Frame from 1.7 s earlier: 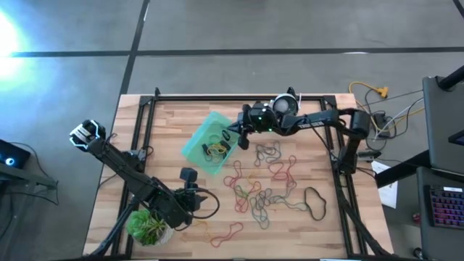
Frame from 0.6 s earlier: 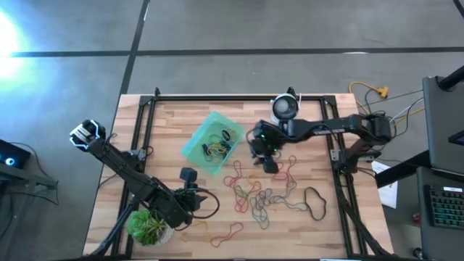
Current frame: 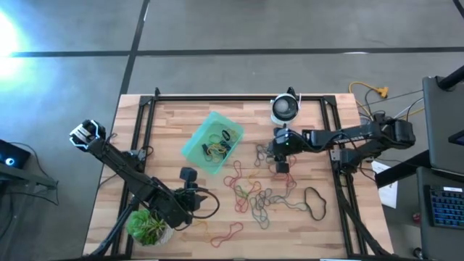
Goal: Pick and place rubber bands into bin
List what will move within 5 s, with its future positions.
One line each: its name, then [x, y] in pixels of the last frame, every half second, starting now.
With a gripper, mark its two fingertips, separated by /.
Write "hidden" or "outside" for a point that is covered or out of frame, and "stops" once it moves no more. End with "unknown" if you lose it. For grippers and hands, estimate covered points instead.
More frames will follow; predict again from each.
gray rubber band: [263, 154] [263, 154] [263, 154] [263, 153] [259, 146] [254, 137] [241, 135] [226, 135] [223, 138] stops
robot's left gripper: [208, 190]/[208, 195] [208, 190]/[207, 195] [208, 190]/[207, 195] [208, 190]/[207, 195] [208, 190]/[207, 195] [208, 190]/[207, 195] [208, 190]/[207, 195] [208, 190]/[207, 195] [208, 190]/[207, 195] [208, 190]/[208, 195] [222, 196]/[221, 201]
robot's right gripper: [267, 156]/[267, 152] [266, 152]/[267, 148] [266, 151]/[266, 149] [267, 149]/[267, 149] [266, 143]/[266, 143] [258, 130]/[258, 130] [233, 125]/[233, 125] [224, 130]/[224, 129] [244, 149]/[243, 144] [274, 178]/[273, 174] [294, 192]/[293, 189]

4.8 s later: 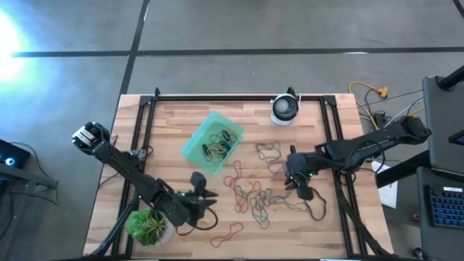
black rubber band: [315, 204] [315, 204] [315, 204] [315, 203] [315, 203] [315, 202] [315, 202] [315, 202] [314, 202] [304, 190] [281, 166]
robot's right gripper: [286, 189]/[285, 185] [305, 190]/[305, 186] [310, 193]/[311, 190] [313, 191]/[314, 188] [307, 188]/[307, 188] [306, 184]/[306, 184] [308, 185]/[308, 180] [310, 187]/[311, 181] [309, 185]/[309, 185] [299, 178]/[299, 178] [282, 153]/[282, 153]

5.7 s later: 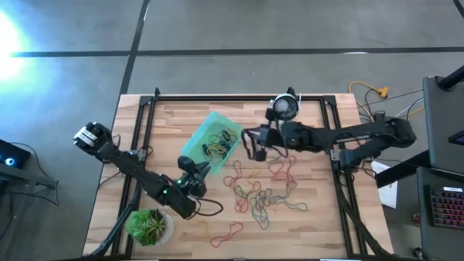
black rubber band: [249, 144] [227, 131] [218, 130] stops
robot's left gripper: [209, 163]/[210, 167] [205, 159]/[206, 163] [204, 159]/[206, 163] [204, 159]/[206, 163] [214, 180]/[214, 184] [211, 202]/[210, 207] [205, 214]/[203, 219] [206, 221]/[204, 226] [205, 220]/[203, 224] [203, 219]/[203, 220] [210, 204]/[210, 204]
robot's right gripper: [244, 130]/[244, 130] [222, 121]/[222, 121] [218, 123]/[218, 123] [220, 128]/[221, 123] [234, 144]/[234, 138] [260, 170]/[256, 164] [289, 185]/[286, 178] [296, 193]/[291, 187] [300, 203]/[295, 197] stops

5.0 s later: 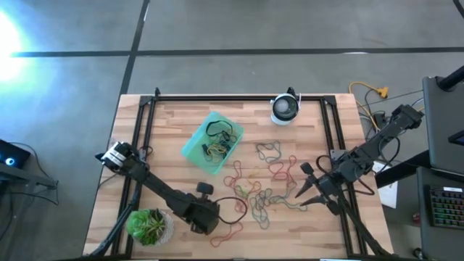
yellow rubber band: [202, 228] [209, 213] [215, 197] [217, 181] [217, 164] [217, 150] stops
robot's left gripper: [210, 204]/[210, 204] [214, 199]/[214, 199] [218, 188]/[218, 188] [217, 170]/[217, 170] [209, 144]/[209, 144] [206, 143]/[206, 143] [205, 145]/[205, 145] [205, 144]/[206, 147] [215, 161]/[215, 165] [212, 176]/[212, 181] [212, 177]/[212, 181]
robot's right gripper: [300, 205]/[295, 198] [298, 206]/[293, 199] [298, 206]/[293, 199] [298, 206]/[293, 199] [298, 206]/[293, 199] [298, 206]/[293, 199] [298, 206]/[293, 199] [294, 200]/[291, 194] [284, 185]/[284, 179] [279, 183]/[279, 177] [277, 179]/[278, 173]

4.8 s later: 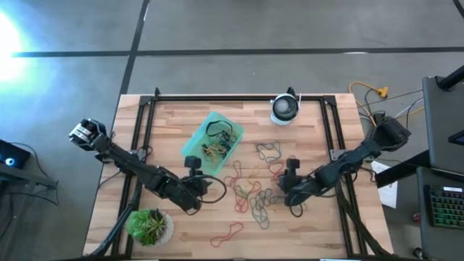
red rubber band: [278, 171] [278, 171] [277, 170] [271, 166] [255, 149] [240, 132] [231, 128] [227, 132] [224, 135] stops
robot's left gripper: [212, 177]/[212, 181] [212, 177]/[212, 181] [212, 176]/[212, 180] [201, 164]/[202, 168] [192, 161]/[193, 165] [191, 161]/[192, 164] [191, 161]/[192, 164] [191, 161]/[192, 165] [192, 161]/[193, 165] [196, 165]/[198, 169] [214, 183]/[214, 188]
robot's right gripper: [277, 182]/[278, 176] [277, 178]/[278, 173] [277, 176]/[277, 176] [269, 167]/[269, 167] [251, 141]/[251, 141] [237, 121]/[237, 121] [226, 117]/[226, 117] [225, 120]/[226, 119] [229, 127]/[230, 121] [260, 155]/[259, 149] [287, 185]/[286, 180]

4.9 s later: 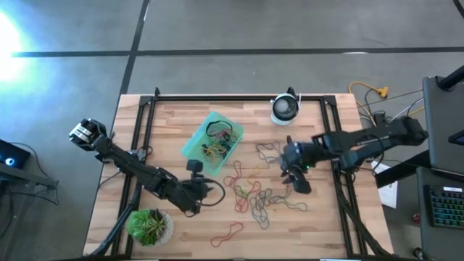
red rubber band: [291, 173] [291, 173] [291, 173] [291, 173] [289, 173] [285, 173] [277, 170] [261, 158] [249, 144] [228, 136] [220, 136]
robot's right gripper: [283, 183]/[282, 177] [291, 189]/[291, 185] [291, 186]/[291, 182] [289, 187]/[289, 183] [289, 184]/[289, 184] [286, 180]/[286, 180] [273, 167]/[273, 167] [262, 154]/[262, 154] [248, 139]/[248, 139] [231, 132]/[231, 132] [223, 125]/[223, 125]

